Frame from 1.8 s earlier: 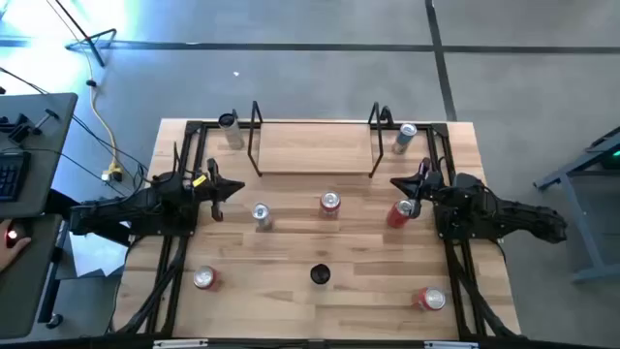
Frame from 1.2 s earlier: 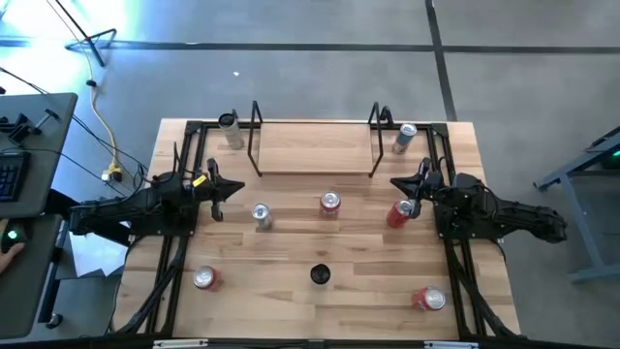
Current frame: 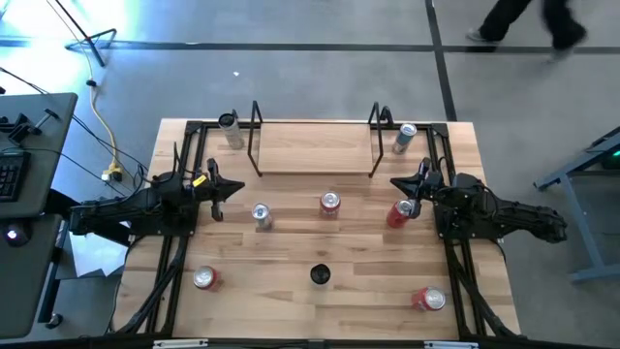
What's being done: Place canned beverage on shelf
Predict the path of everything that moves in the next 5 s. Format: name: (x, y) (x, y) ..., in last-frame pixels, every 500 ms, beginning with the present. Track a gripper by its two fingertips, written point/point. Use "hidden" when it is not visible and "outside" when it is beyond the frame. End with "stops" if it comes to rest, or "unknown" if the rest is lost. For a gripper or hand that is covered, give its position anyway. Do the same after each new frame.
robot's left gripper: (245, 184)/(245, 184) (245, 184)/(245, 184) (239, 167)/(240, 167) (239, 169)/(239, 169) (247, 178)/(247, 179) (276, 174)/(276, 174) (315, 177)/(315, 178) (330, 185)/(329, 195) (326, 192)/(325, 213) (329, 186)/(329, 206) (331, 188)/(333, 207)

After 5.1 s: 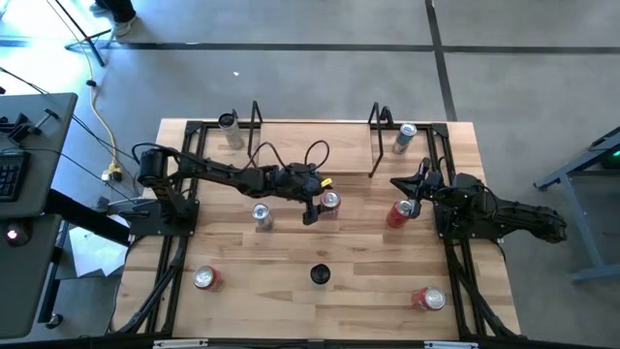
red soda can: (330, 205) (329, 202) (320, 188) (308, 162) (300, 132) (295, 126) (292, 126) (291, 126) stops
robot's left gripper: (332, 188)/(333, 208) (332, 187)/(333, 204) (327, 179)/(327, 194) (306, 144)/(307, 160) (302, 115)/(304, 129) (295, 112)/(298, 125) (290, 110)/(295, 124) (287, 106)/(293, 121) (285, 108)/(291, 123) (280, 105)/(287, 119) (281, 104)/(287, 119)

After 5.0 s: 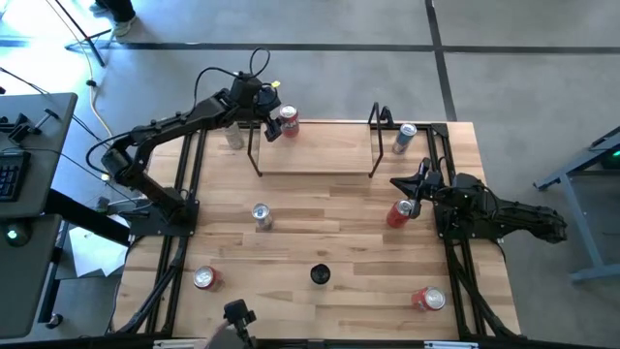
robot's left gripper: (281, 104)/(287, 119) (301, 122)/(304, 133) (311, 119)/(311, 120) (311, 113)/(311, 113) (309, 111)/(309, 111) (303, 111)/(303, 111) (300, 111)/(300, 111) (299, 107)/(299, 107) (304, 104)/(304, 104) stops

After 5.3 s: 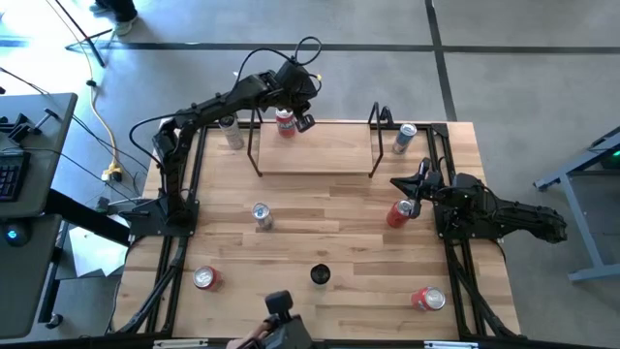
robot's left gripper: (309, 105)/(309, 105) (303, 99)/(303, 99) (295, 96)/(295, 96) (292, 96)/(292, 96) (293, 98)/(293, 98) (291, 105)/(291, 105) (291, 110)/(291, 110) (293, 104)/(293, 104) (306, 102)/(306, 102) (320, 117)/(320, 117) (307, 135)/(307, 135)

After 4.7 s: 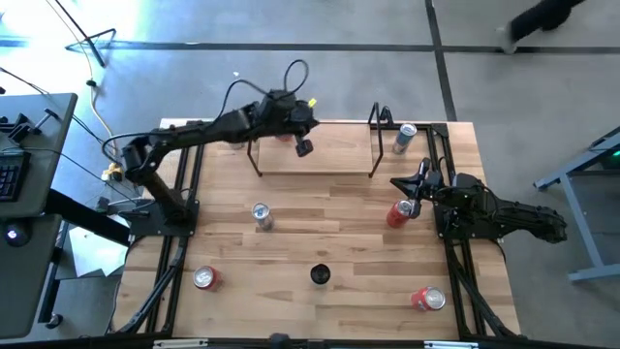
robot's left gripper: (318, 123)/(318, 123) (303, 142)/(303, 142) (302, 158)/(302, 158) (306, 168)/(306, 168) (302, 172)/(302, 172) stops
robot's right gripper: (391, 180)/(391, 180) (391, 180)/(391, 180) (391, 180)/(391, 180) (391, 180)/(391, 180) (392, 178)/(392, 178) (394, 173)/(394, 173) (387, 181)/(391, 172) (403, 149)/(415, 141) (405, 133)/(420, 126) (406, 126)/(420, 121) (404, 126)/(418, 121)

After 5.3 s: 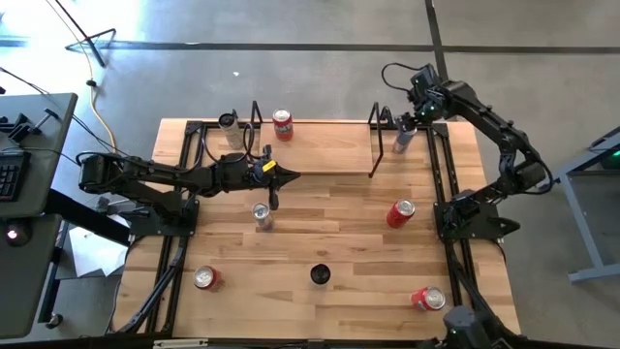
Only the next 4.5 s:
blue and silver can: (404, 139) (404, 138) (403, 137) (406, 141) (403, 135) (380, 128) (346, 125) (319, 124) (315, 128) (315, 128)
robot's left gripper: (301, 175)/(301, 175) (300, 175)/(300, 175) (300, 176)/(300, 176) (301, 179)/(301, 179) (301, 179)/(301, 179) (301, 179)/(301, 179) (301, 185)/(301, 185) (302, 190)/(302, 190) stops
robot's right gripper: (405, 126)/(419, 121) (402, 130)/(417, 124) (399, 134)/(413, 127) (400, 137)/(411, 132) (412, 130)/(425, 125) (378, 106)/(389, 99) (318, 116)/(328, 108) (316, 123)/(326, 116) stops

